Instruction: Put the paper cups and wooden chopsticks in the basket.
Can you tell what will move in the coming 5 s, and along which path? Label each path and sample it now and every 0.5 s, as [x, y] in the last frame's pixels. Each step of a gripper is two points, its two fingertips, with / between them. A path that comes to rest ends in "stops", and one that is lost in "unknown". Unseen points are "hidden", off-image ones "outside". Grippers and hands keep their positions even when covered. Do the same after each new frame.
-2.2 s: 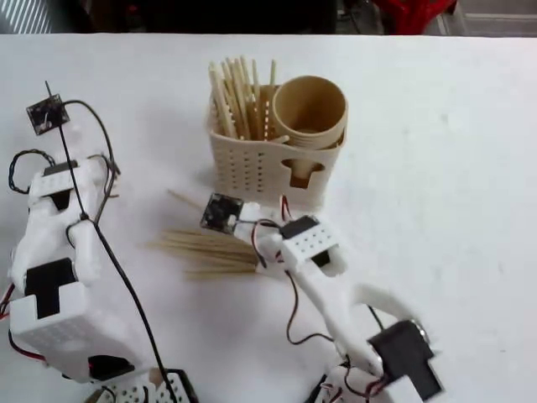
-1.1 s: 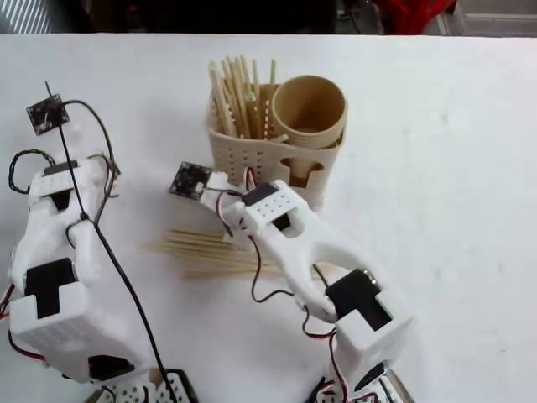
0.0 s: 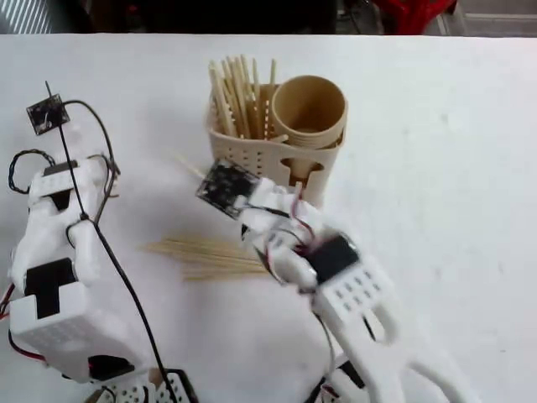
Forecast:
wooden chopstick: [236, 201] [210, 65] [219, 78] [228, 91] [240, 113] stops
wooden chopstick: [240, 248] [240, 248] [240, 248] [240, 248] [240, 248] [240, 248] [240, 248] [240, 248] [239, 251] [240, 233] [256, 127]
wooden chopstick: [239, 251] [239, 251] [239, 251] [239, 251] [239, 251] [239, 251] [239, 251] [239, 251] [239, 253] [241, 236] [258, 132]
left gripper: [91, 186]/[102, 185] [91, 186]/[102, 185] [91, 186]/[102, 185] [91, 186]/[102, 185] [87, 180]/[100, 180] [180, 187]/[191, 201] [234, 226]/[242, 245] [237, 235]/[243, 257] [237, 247]/[240, 254] [242, 227]/[244, 235] [247, 108]/[252, 116]
right gripper: [235, 205]/[240, 198] [212, 83]/[223, 76] [214, 74]/[230, 63] [215, 65]/[237, 50] [291, 189]/[310, 172] [350, 257]/[368, 247] [361, 266]/[378, 258] stops

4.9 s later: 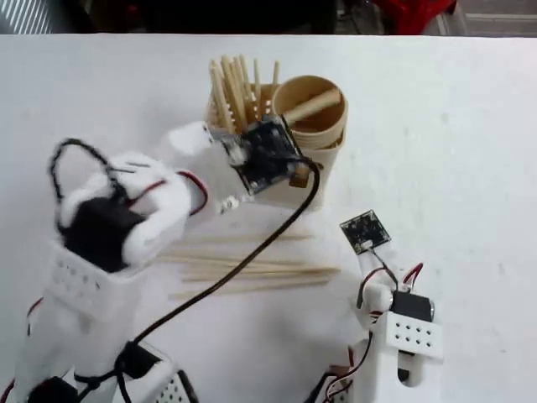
wooden chopstick: [256, 127] hidden [252, 91] [248, 105] hidden [246, 112] stops
wooden chopstick: [258, 132] hidden [326, 228] [326, 228] [326, 228] [326, 228] [326, 228] [320, 226] [318, 224] [317, 224] [306, 224]
left gripper: [245, 126]/[249, 133] [256, 39]/[264, 44] [251, 44]/[263, 48] [238, 53]/[264, 59] [241, 79]/[265, 94] [255, 192]/[264, 214] [260, 224]/[266, 244] [268, 219]/[273, 237] [271, 215]/[275, 234] [279, 212]/[281, 230] [273, 223]/[274, 233]

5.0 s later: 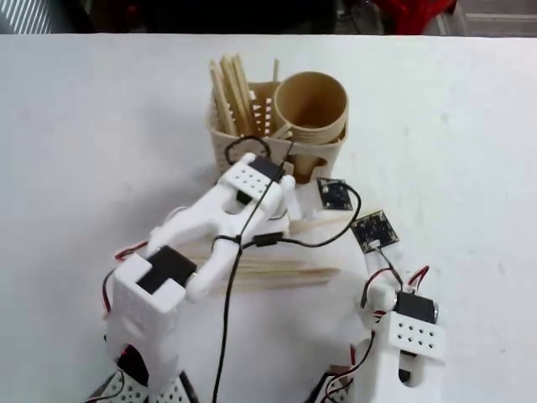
wooden chopstick: [306, 224] [276, 231] stops
wooden chopstick: [242, 233] [210, 233] [185, 231] [198, 135] [211, 40] [235, 18] [247, 34] [242, 87] [238, 112] stops
left gripper: [273, 223]/[274, 233] [222, 221]/[226, 237] [189, 227]/[192, 233] [198, 128]/[208, 132] [206, 30]/[223, 30] [230, 12]/[247, 12] [240, 25]/[261, 29] [139, 68]/[166, 67] [101, 150]/[122, 149] [105, 176]/[123, 175] [105, 178]/[122, 176]
right gripper: [368, 267]/[385, 260] [368, 267]/[385, 260] [368, 267]/[385, 260] [368, 267]/[385, 260] [368, 267]/[385, 260] [368, 267]/[385, 260] [368, 267]/[385, 260] [368, 267]/[385, 260] [356, 255]/[373, 246] [268, 240]/[280, 223] [249, 250]/[254, 230]

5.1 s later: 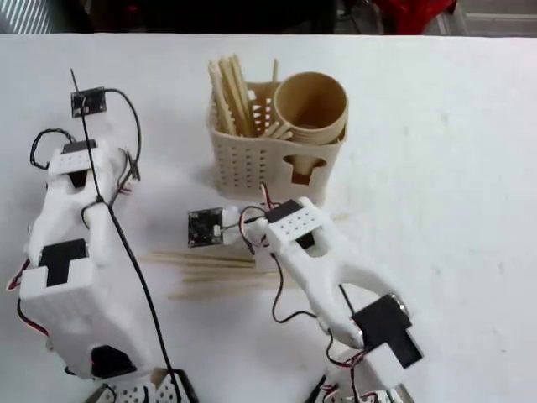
wooden chopstick: [276, 231] [273, 234] [258, 197] [211, 60] [196, 44] [224, 67] [227, 93] [229, 118] [230, 123] stops
wooden chopstick: [227, 259] [227, 259] [227, 259] [227, 259] [227, 259] [227, 259] [227, 259] [227, 259] [229, 257] [234, 252] [236, 249]
right gripper: [250, 254]/[253, 233] [248, 240]/[250, 231] [240, 195]/[245, 188] [212, 76]/[224, 71] [187, 39]/[200, 34] [216, 61]/[235, 50] [223, 155]/[236, 140] [231, 249]/[237, 229] [232, 266]/[239, 246] [236, 261]/[242, 247] [239, 257]/[244, 247]

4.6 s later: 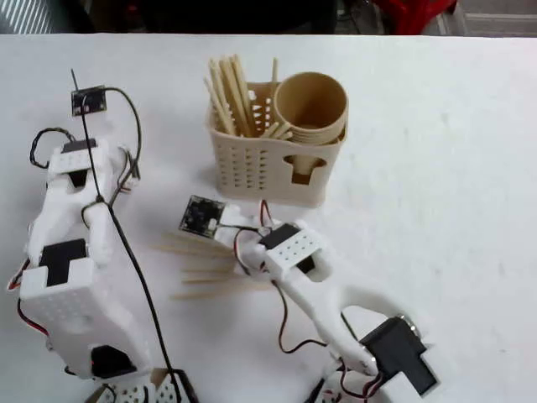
wooden chopstick: [235, 250] [237, 249] [242, 238] [253, 215] [204, 82] [221, 51] [218, 66] [234, 112] stops
wooden chopstick: [220, 255] [220, 254] [220, 253] [220, 253] [220, 253] [220, 253] [220, 253] [220, 253] [220, 253] [220, 253] [226, 233]
right gripper: [237, 259]/[243, 248] [239, 256]/[244, 247] [244, 244]/[248, 237] [253, 220]/[258, 213] [218, 110]/[229, 103] [222, 63]/[233, 58] [233, 73]/[253, 62] [246, 112]/[267, 102] [231, 217]/[244, 199] [221, 261]/[227, 243] [228, 237]/[232, 231]

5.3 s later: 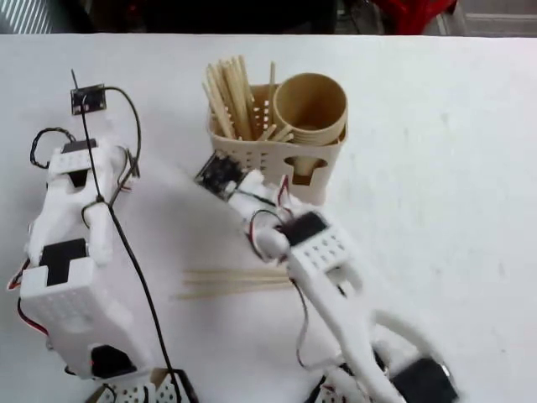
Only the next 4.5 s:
wooden chopstick: [235, 207] [207, 89] [204, 60] [207, 54] [213, 81] [219, 107] stops
right gripper: [238, 211]/[243, 205] [217, 111]/[227, 104] [216, 84]/[228, 77] [222, 76]/[234, 68] [227, 171]/[237, 157] [232, 266]/[239, 246] [237, 259]/[245, 241] [243, 251]/[251, 235] [248, 243]/[257, 228] [238, 265]/[244, 247]

